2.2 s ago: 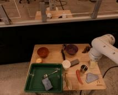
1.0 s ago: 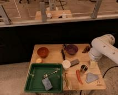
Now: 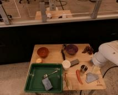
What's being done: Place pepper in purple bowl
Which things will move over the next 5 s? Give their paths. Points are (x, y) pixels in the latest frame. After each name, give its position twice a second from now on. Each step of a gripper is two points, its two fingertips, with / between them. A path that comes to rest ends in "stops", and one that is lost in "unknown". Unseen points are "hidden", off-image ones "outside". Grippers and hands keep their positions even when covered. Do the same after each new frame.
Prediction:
robot's right gripper: (93, 73)/(89, 58) (90, 80)/(86, 65) (88, 83)/(83, 68) (88, 83)/(84, 68) (85, 82)/(84, 68) (85, 81)/(84, 68) (85, 81)/(84, 68) (86, 82)/(85, 68) (85, 85)/(83, 70) (84, 87)/(81, 72) (83, 87)/(80, 73)

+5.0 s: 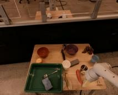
red chili pepper: (79, 77) (77, 76) (76, 75) (75, 74) (77, 70) (80, 66) (80, 60) (79, 59) (79, 58) (78, 54) (77, 51)
robot's right gripper: (83, 87)/(80, 73) (82, 85)/(81, 72) (81, 81)/(81, 75) (80, 78)/(80, 78) (83, 77)/(83, 77) (87, 73)/(87, 72) (87, 66)/(87, 65) (87, 66)/(87, 65) (86, 65)/(86, 64) (83, 58)/(83, 58) (82, 56)/(82, 55)

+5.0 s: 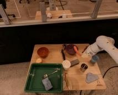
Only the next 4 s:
red chili pepper: (77, 51) (76, 52) (74, 52) (74, 51) (74, 49) (73, 48) (73, 49) (73, 49) (73, 50)
robot's right gripper: (82, 56)/(82, 55) (81, 58)/(81, 57) (79, 58)/(79, 57) (79, 58)/(79, 57) (78, 54)/(78, 53) (77, 53)/(77, 52) (77, 53)/(77, 53) (76, 55)/(78, 52) (76, 58)/(80, 51)

